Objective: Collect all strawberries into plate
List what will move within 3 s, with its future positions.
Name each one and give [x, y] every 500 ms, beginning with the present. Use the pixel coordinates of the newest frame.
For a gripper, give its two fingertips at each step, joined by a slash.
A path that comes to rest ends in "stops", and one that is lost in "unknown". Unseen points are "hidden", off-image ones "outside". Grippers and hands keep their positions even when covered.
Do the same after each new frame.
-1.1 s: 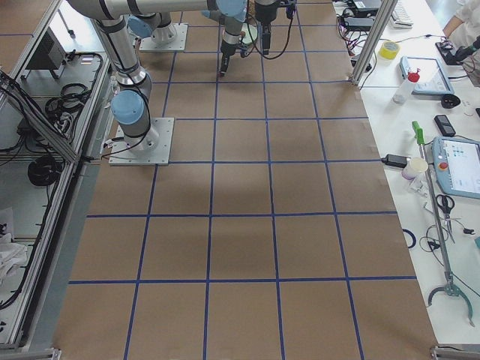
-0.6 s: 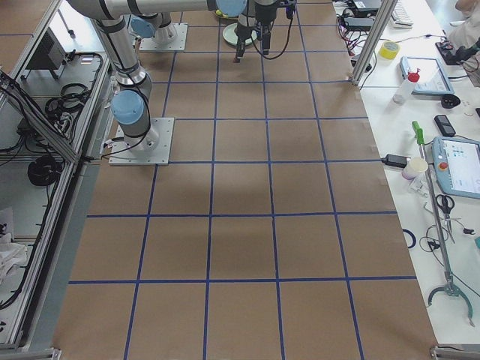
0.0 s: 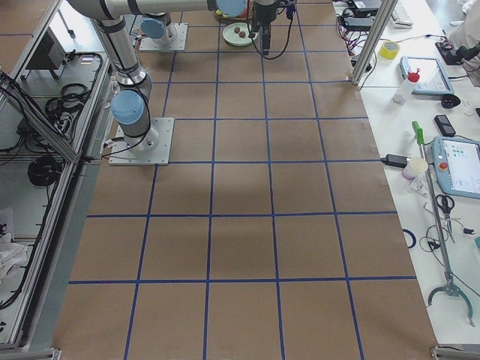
robot's left gripper: [252, 33]/[252, 37] [246, 29]/[246, 32] [245, 25]/[246, 32] [254, 11]/[256, 21] outside/[265, 0] outside outside

